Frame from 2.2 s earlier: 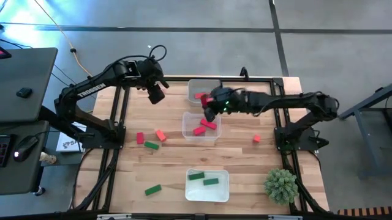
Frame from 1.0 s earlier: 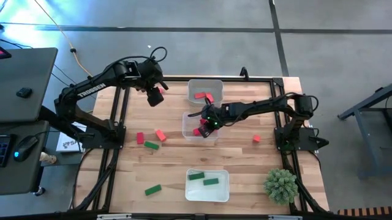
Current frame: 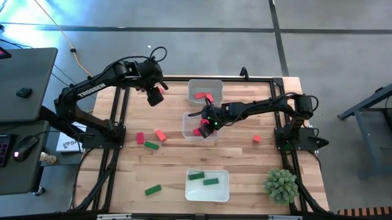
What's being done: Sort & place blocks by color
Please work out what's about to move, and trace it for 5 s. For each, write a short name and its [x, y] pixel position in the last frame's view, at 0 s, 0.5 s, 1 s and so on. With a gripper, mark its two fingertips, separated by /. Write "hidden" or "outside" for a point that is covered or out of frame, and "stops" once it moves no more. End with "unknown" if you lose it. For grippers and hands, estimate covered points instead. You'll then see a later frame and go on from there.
orange rectangular block: [160, 135] [160, 135] [160, 135] [160, 135] [160, 135] [160, 135] [161, 135] [162, 136] hidden [176, 110] [179, 97]
robot's left gripper: [154, 84]/[158, 90] [153, 80]/[156, 88] [150, 87]/[155, 95] [155, 106]/[154, 115] [160, 120]/[156, 129] [163, 127]/[157, 135] [165, 132]/[159, 139] [164, 135]/[161, 138] [168, 130]/[167, 134] [173, 116]/[172, 120] [182, 92]/[182, 97]
robot's right gripper: [204, 130]/[208, 127] [201, 126]/[205, 123] [201, 115]/[205, 111] [207, 100]/[211, 94] [210, 92]/[214, 86] [213, 88]/[217, 82] [214, 87]/[217, 82] [214, 87]/[218, 81] [216, 83]/[221, 78] [217, 80]/[223, 77] [220, 76]/[225, 72]

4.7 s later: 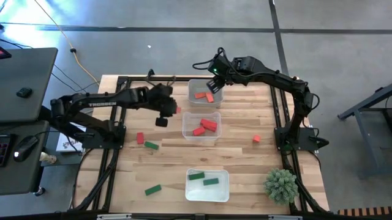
orange rectangular block: [176, 110] [181, 89] [187, 71] [196, 70] [200, 82] [201, 89] [201, 95] [199, 98] stops
robot's left gripper: [177, 107]/[176, 111] [184, 80]/[185, 85] [187, 68]/[188, 73] [198, 67]/[199, 71] [200, 82]/[201, 86] [202, 94]/[202, 97] [201, 93]/[202, 97] [200, 92]/[201, 98] [202, 85]/[203, 92] [193, 84]/[194, 90] [175, 89]/[175, 96]
robot's right gripper: [218, 79]/[224, 75] [221, 74]/[227, 69] [226, 68]/[231, 63] [230, 64]/[235, 60] [230, 64]/[235, 60] [229, 65]/[234, 61] [225, 70]/[231, 66] [230, 84]/[235, 80] [228, 95]/[233, 91] [226, 107]/[230, 102] [231, 118]/[235, 113]

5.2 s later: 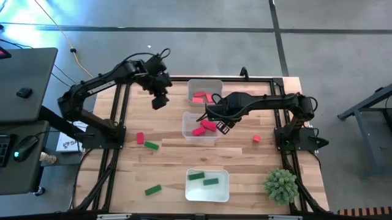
green rectangular block: [151, 145] [151, 145] [151, 145] [151, 145] [151, 145] [151, 145] hidden hidden hidden hidden [183, 114]
robot's left gripper: [168, 93]/[169, 100] [157, 111]/[157, 118] [151, 124]/[149, 132] [151, 132]/[148, 140] [151, 139]/[148, 146] [151, 141]/[148, 148] [149, 142]/[147, 149] [149, 144]/[148, 147] [159, 138]/[158, 141] [170, 126]/[169, 129] [177, 114]/[177, 117]
robot's right gripper: [231, 120]/[236, 115] [231, 119]/[236, 114] [232, 112]/[237, 107] [233, 111]/[237, 105] [232, 111]/[236, 105] [232, 111]/[236, 105] [232, 111]/[235, 105] [232, 111]/[235, 105] [226, 112]/[230, 107] [210, 113]/[214, 108] [199, 110]/[203, 105]

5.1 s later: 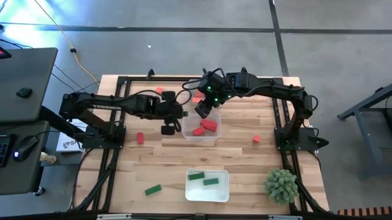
robot's left gripper: [179, 112]/[179, 115] [184, 105]/[184, 108] [189, 101]/[189, 104] [191, 99]/[191, 103] [191, 96]/[191, 102] [189, 96]/[190, 105] [183, 103]/[184, 111] [179, 116]/[181, 124] [177, 130]/[179, 139] stops
robot's right gripper: [198, 109]/[202, 104] [190, 105]/[196, 102] [191, 104]/[197, 101] [194, 103]/[199, 101] [196, 103]/[197, 102] [207, 113]/[208, 112] [214, 128]/[215, 127] [216, 146]/[217, 145] [212, 166]/[212, 164] [205, 181]/[206, 179] [202, 189]/[202, 187]

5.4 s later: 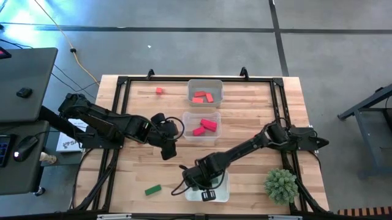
robot's left gripper: [174, 132]/[177, 140] [174, 132]/[177, 140] [175, 128]/[177, 136] [175, 115]/[178, 123] [173, 102]/[176, 109] [172, 95]/[174, 102] [173, 92]/[176, 99] stops
robot's right gripper: [201, 187]/[201, 185] [206, 186]/[205, 180] [208, 176]/[208, 169] [211, 152]/[212, 146] [218, 128]/[219, 123] [218, 116]/[220, 110] [241, 114]/[244, 109] [254, 119]/[260, 117] [254, 131]/[259, 128] [253, 138]/[258, 132] [255, 141]/[260, 133]

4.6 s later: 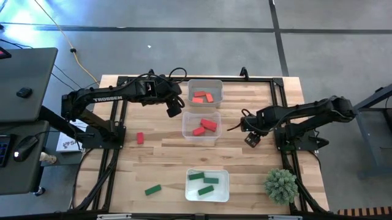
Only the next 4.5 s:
orange cube: [257, 139] hidden hidden hidden hidden hidden [213, 88] [210, 94] stops
robot's left gripper: [175, 91]/[178, 98] [175, 91]/[178, 98] [175, 91]/[178, 98] [173, 89]/[177, 96] [167, 84]/[172, 90] [161, 87]/[165, 92] [159, 93]/[164, 97] [158, 96]/[164, 99] [155, 106]/[161, 109] [150, 115]/[157, 118]
robot's right gripper: [254, 138]/[259, 132] [256, 141]/[261, 133] [254, 144]/[258, 137] [254, 142]/[256, 139] [244, 129]/[246, 125] [225, 105]/[227, 101] [211, 91]/[213, 88] [209, 97]/[211, 94] [210, 99]/[212, 95] [209, 97]/[212, 91]

